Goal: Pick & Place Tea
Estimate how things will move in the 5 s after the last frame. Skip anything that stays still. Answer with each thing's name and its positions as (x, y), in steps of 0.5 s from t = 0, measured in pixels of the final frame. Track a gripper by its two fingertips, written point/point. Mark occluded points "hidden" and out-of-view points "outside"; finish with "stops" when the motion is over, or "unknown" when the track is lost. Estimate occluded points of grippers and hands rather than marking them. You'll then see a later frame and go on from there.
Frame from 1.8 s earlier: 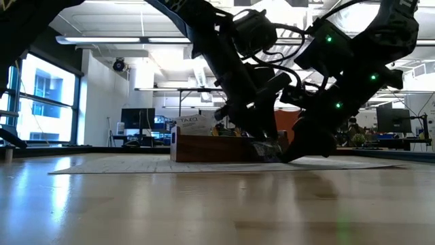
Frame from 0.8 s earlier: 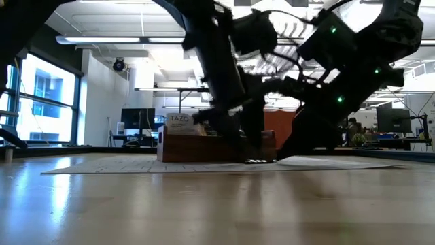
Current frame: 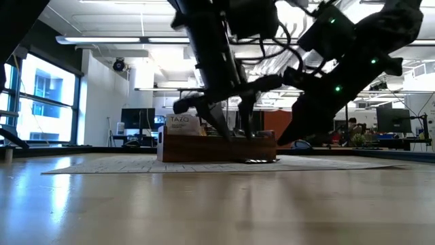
dark tea packet: (259, 161) (255, 159) (253, 159) (254, 159) (254, 159) (258, 160) (261, 160) (266, 160) (272, 161) (266, 161) (266, 161)
wooden tea box: (217, 147) (213, 147) (212, 147) (213, 147) (213, 147) (213, 147) (213, 147) (213, 147) (212, 147) (207, 146) (204, 146)
light patterned placemat: (218, 164) (212, 164) (209, 163) (211, 163) (211, 163) (211, 163) (211, 163) (211, 163) (209, 163) (203, 163) (200, 163)
robot's left gripper: (230, 141)/(248, 138) (237, 165)/(255, 161) (232, 165)/(250, 163) (233, 165)/(250, 163) (233, 165)/(250, 163) (240, 164)/(257, 161) (246, 162)/(263, 159) (261, 158)/(277, 155) (265, 155)/(282, 151) (263, 156)/(279, 152) (259, 158)/(276, 154)
robot's right gripper: (277, 143)/(277, 143) (278, 163)/(278, 163) (271, 162)/(271, 162) (278, 156)/(279, 156) (284, 155)/(286, 155) (284, 155)/(287, 159) (279, 152)/(282, 157) (275, 147)/(277, 152) (279, 147)/(282, 150) (280, 158)/(285, 162) (282, 160)/(287, 164)

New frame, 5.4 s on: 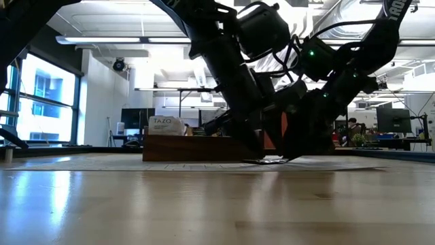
robot's left gripper: (265, 154)/(282, 150) (264, 151)/(281, 148) (236, 145)/(252, 143) (246, 148)/(262, 145) (246, 147)/(259, 148) (244, 153)/(260, 149) (243, 154)/(260, 150) (247, 153)/(264, 148) (222, 143)/(231, 141) (198, 119)/(205, 118) (175, 74)/(183, 71)
robot's right gripper: (279, 157)/(284, 162) (281, 160)/(282, 160) (284, 161)/(284, 162) (281, 160)/(282, 160) (284, 162)/(284, 162) (287, 164)/(287, 164) (288, 168)/(288, 168) stops

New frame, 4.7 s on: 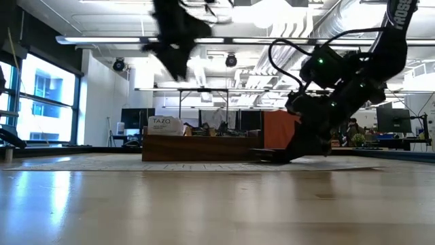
dark tea packet: (270, 157) (271, 157) (268, 161) (271, 155) (271, 156) (272, 157) (273, 157) (272, 129) (270, 102) (268, 74) (266, 78)
robot's left gripper: (182, 85)/(189, 84) (209, 67)/(214, 57) (240, 90)/(246, 77) (248, 132)/(256, 120) (239, 142)/(248, 131) (257, 152)/(266, 142) (261, 152)/(262, 151) (268, 124)/(268, 124) (260, 79)/(260, 79) (263, 69)/(263, 69) (255, 79)/(255, 79)
robot's right gripper: (292, 171)/(292, 171) (284, 162)/(284, 162) (280, 158)/(280, 158) (286, 164)/(286, 164) (285, 163)/(285, 163) (284, 162)/(284, 162) (280, 158)/(280, 158) (269, 98)/(269, 101) (279, 72)/(279, 81) (273, 64)/(268, 78) (266, 69)/(266, 70)

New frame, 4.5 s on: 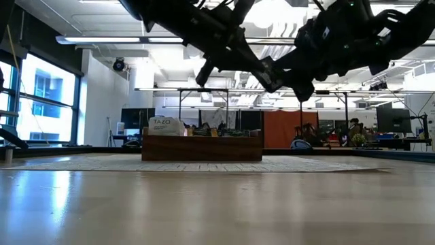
dark tea packet: (268, 74) (266, 78) (264, 82) (263, 85) (263, 88) (264, 90) (265, 94) (268, 102) (257, 88) (239, 113) (232, 126)
robot's left gripper: (263, 69)/(263, 69) (255, 79)/(255, 79) (254, 80)/(254, 80) (256, 78)/(256, 78) (256, 77)/(256, 77) (250, 85)/(250, 85) (249, 92)/(249, 92) (243, 97)/(243, 97) (226, 104)/(226, 104) (191, 58)/(191, 58) (161, 64)/(161, 64)
robot's right gripper: (273, 64)/(268, 78) (266, 69)/(266, 70) (265, 64)/(264, 73) (268, 71)/(266, 80) (267, 76)/(267, 76) (267, 78)/(267, 78) (271, 91)/(271, 91) (272, 97)/(272, 97) (265, 84)/(265, 84) (244, 108)/(244, 108) (241, 121)/(241, 121)

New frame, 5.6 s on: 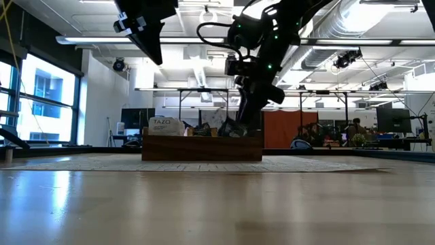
robot's left gripper: (161, 64)/(161, 64) (142, 56)/(142, 56) (132, 47)/(132, 47) (132, 47)/(132, 47) (121, 45)/(121, 45) (98, 30)/(98, 30) (97, 11)/(97, 11) (81, 36)/(81, 36) stops
robot's right gripper: (241, 122)/(239, 120) (239, 106)/(237, 103) (217, 114)/(217, 114) (225, 137)/(225, 137) (229, 90)/(229, 90) (296, 35)/(296, 36) (345, 14)/(345, 15) (349, 25)/(348, 25) (344, 32)/(343, 33) stops

